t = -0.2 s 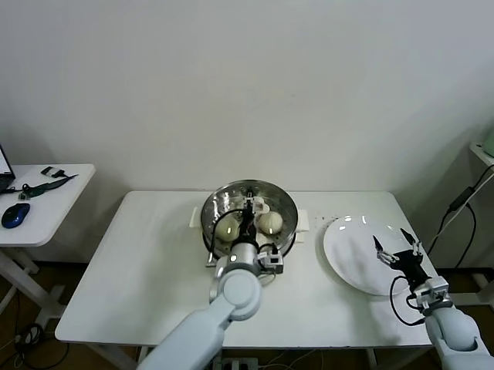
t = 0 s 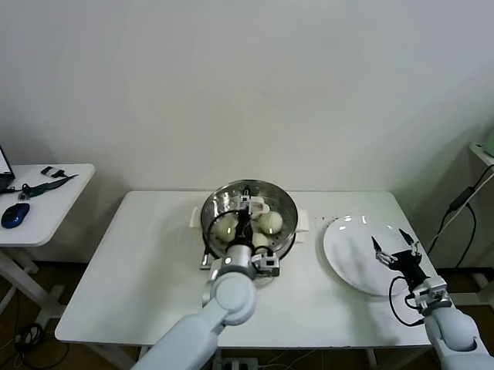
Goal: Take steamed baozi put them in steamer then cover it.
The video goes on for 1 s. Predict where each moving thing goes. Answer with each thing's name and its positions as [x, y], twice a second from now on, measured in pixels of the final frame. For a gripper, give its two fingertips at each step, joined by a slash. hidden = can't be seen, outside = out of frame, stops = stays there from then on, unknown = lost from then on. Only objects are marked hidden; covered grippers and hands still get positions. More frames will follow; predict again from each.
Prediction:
robot's left gripper: [249, 186]/[251, 202] [227, 186]/[233, 209] [153, 199]/[178, 218]

